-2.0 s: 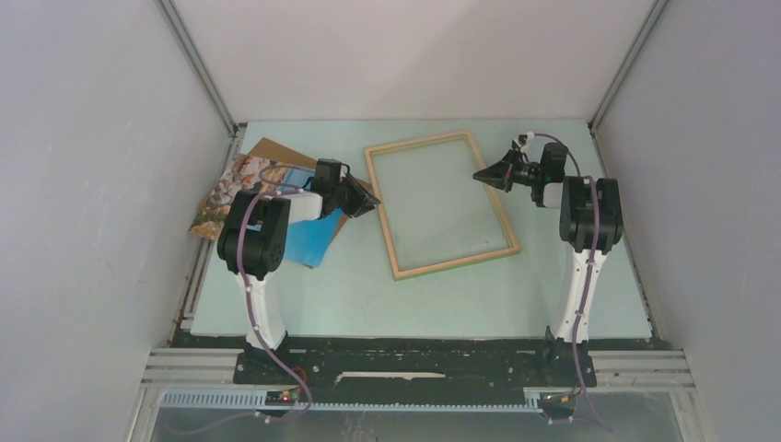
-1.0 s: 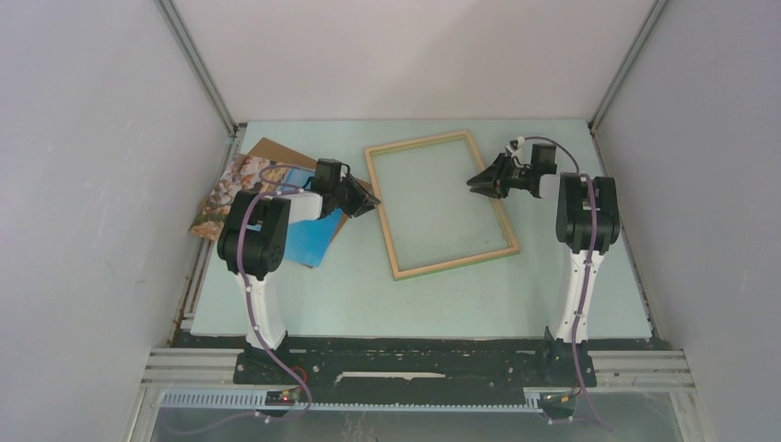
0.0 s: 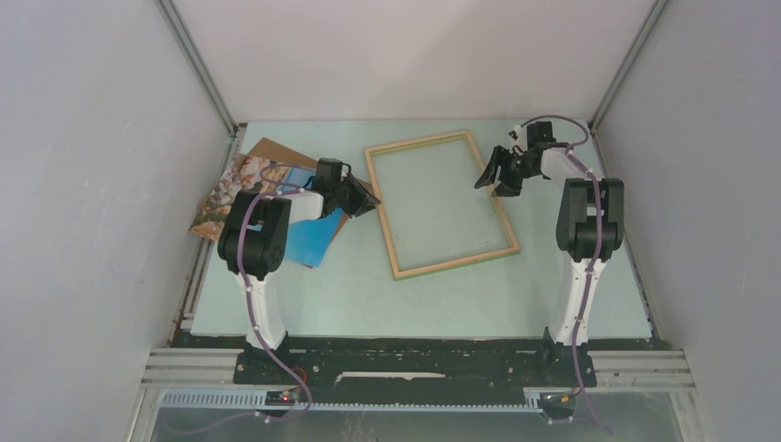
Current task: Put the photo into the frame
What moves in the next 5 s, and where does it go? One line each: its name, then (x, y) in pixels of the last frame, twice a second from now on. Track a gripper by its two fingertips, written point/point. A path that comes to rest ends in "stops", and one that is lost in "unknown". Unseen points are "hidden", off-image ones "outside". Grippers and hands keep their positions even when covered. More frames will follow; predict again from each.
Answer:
wooden picture frame: (438, 203) (439, 208) (440, 214) (449, 223) (453, 226) (450, 225) (450, 225) (451, 225) (462, 225) (471, 226) (471, 226)
robot's left gripper: (375, 207)/(379, 202) (377, 210)/(383, 204) (380, 209)/(388, 201) (385, 225)/(401, 213) (385, 225)/(400, 213) (385, 225)/(400, 212) (385, 225)/(401, 212) (386, 224)/(403, 211) (394, 245)/(411, 230) (357, 235)/(376, 221) (351, 249)/(372, 235)
robot's right gripper: (476, 186)/(491, 194) (495, 189)/(512, 198) (490, 222)/(503, 234) (503, 234)/(517, 245) (503, 231)/(515, 241) (495, 226)/(506, 235) (486, 224)/(495, 235) (496, 229)/(512, 239) (462, 229)/(478, 236) (410, 251)/(424, 253) (408, 259)/(418, 260)

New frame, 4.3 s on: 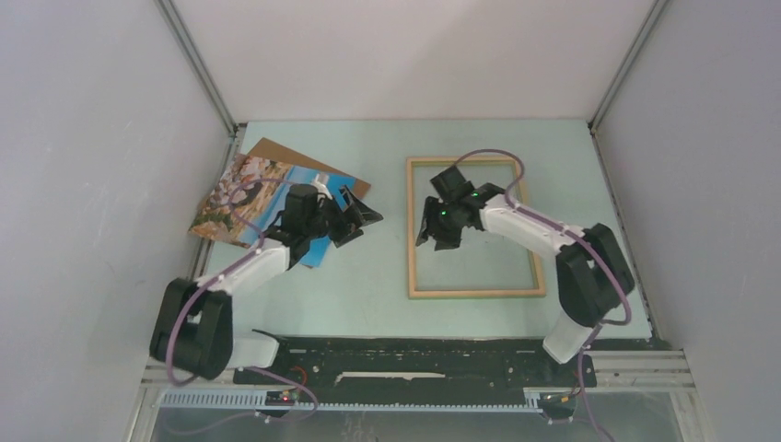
robot's left gripper: (363, 233)/(381, 217) (352, 244)/(372, 231) (351, 252)/(371, 238) (355, 254)/(373, 236) (379, 248)/(391, 227) (413, 221)/(419, 201) (426, 212)/(429, 196) (426, 209)/(428, 199) (425, 209)/(427, 200) (423, 206)/(424, 198) (420, 202)/(420, 195)
robot's right gripper: (420, 243)/(436, 247) (404, 256)/(416, 257) (410, 260)/(418, 261) (412, 261)/(413, 261) (417, 260)/(417, 260) (419, 262)/(419, 262) (419, 258)/(419, 258) (418, 256)/(418, 256) (414, 254)/(432, 253) (497, 201)/(517, 212) (514, 207)/(526, 217)

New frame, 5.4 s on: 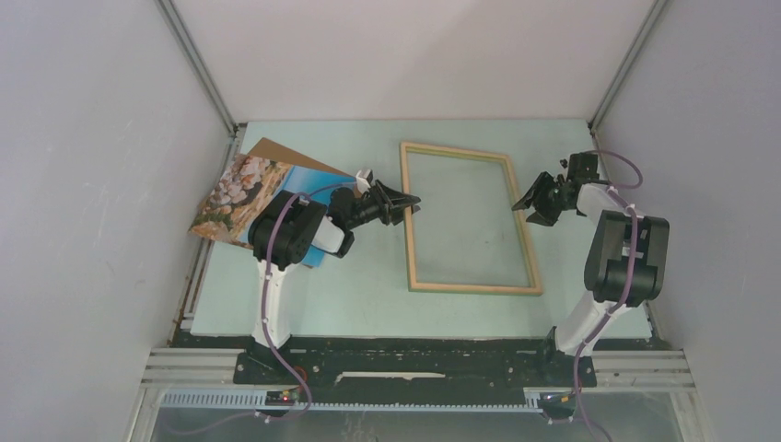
wooden picture frame: (465, 219) (462, 219) (460, 219) (458, 219) (456, 219) (456, 219) (456, 217) (454, 217) (452, 216) stops
robot's right gripper: (516, 208)/(528, 218) (513, 210)/(525, 220) (509, 208)/(518, 218) (506, 208)/(516, 218) (506, 209)/(515, 219) (507, 216)/(518, 227) (512, 211)/(522, 221) (506, 215)/(515, 224) (500, 212)/(508, 221) stops

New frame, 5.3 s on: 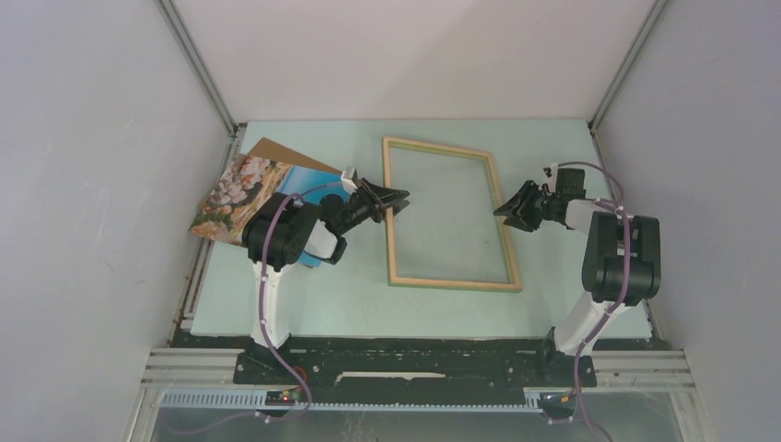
wooden picture frame: (447, 215) (443, 218) (440, 221) (437, 223) (435, 225) (434, 226) (434, 226) (435, 226) (439, 224) (467, 222) (467, 222)
robot's left gripper: (409, 199)/(409, 191) (408, 203)/(407, 185) (401, 221)/(405, 198) (377, 213)/(403, 198) (362, 224)/(392, 217) (379, 225)/(408, 214) (404, 218)/(430, 207) (366, 218)/(393, 206) (380, 229)/(406, 216) (387, 227)/(415, 216) (295, 224)/(317, 201)
robot's right gripper: (495, 213)/(503, 221) (485, 220)/(494, 228) (492, 213)/(505, 223) (494, 214)/(506, 224) (494, 214)/(506, 223) (500, 210)/(514, 220) (499, 211)/(512, 221) (495, 211)/(508, 220) (494, 212)/(507, 220) (492, 212)/(506, 220) (424, 215)/(437, 220)

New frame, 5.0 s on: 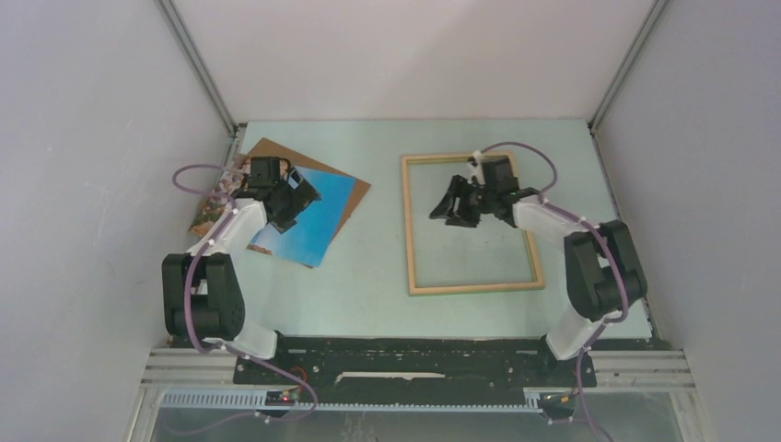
robot's left gripper: (296, 222)/(318, 199) (298, 244)/(319, 221) (323, 241)/(341, 217) (277, 264)/(289, 235) (268, 268)/(273, 238) (268, 260)/(272, 231) (270, 256)/(273, 228) (269, 249)/(271, 221) (275, 262)/(274, 233) (274, 257)/(273, 232) (270, 249)/(269, 229)
robot's right gripper: (431, 216)/(445, 221) (362, 189)/(374, 194) (362, 201)/(374, 207) (351, 210)/(362, 215) (335, 198)/(344, 202) (323, 211)/(333, 214) (323, 219)/(333, 221) stops

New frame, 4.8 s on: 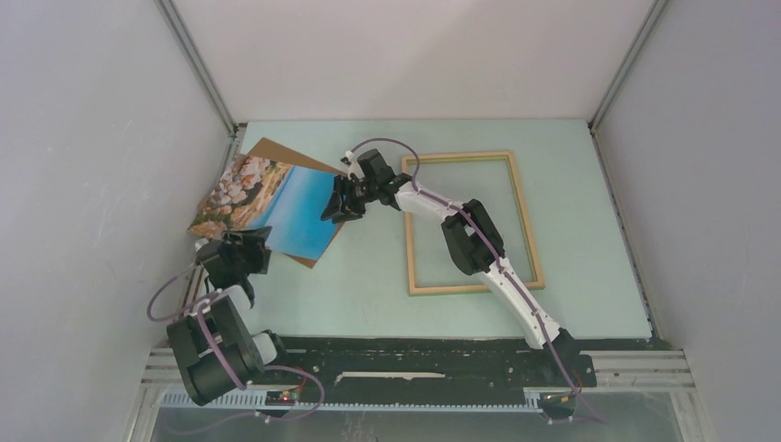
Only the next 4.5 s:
seaside photo: (275, 206) (275, 206) (274, 206) (273, 205) (275, 216) (279, 224) (284, 230) (288, 235) (290, 234) (346, 162)
robot's left gripper: (269, 249)/(268, 228) (273, 247)/(271, 231) (272, 239)/(272, 239) (273, 226)/(273, 226) (305, 229)/(305, 229) (284, 244)/(284, 244) (281, 250)/(281, 250) (283, 250)/(283, 250) (281, 246)/(285, 242) (254, 213)/(283, 195)
robot's right gripper: (323, 219)/(333, 221) (323, 219)/(333, 221) (324, 217)/(336, 220) (356, 214)/(375, 197) (357, 256)/(380, 237) (322, 259)/(342, 236) (304, 282)/(321, 261) (309, 282)/(320, 270) (310, 266)/(310, 266) (399, 192)/(399, 192)

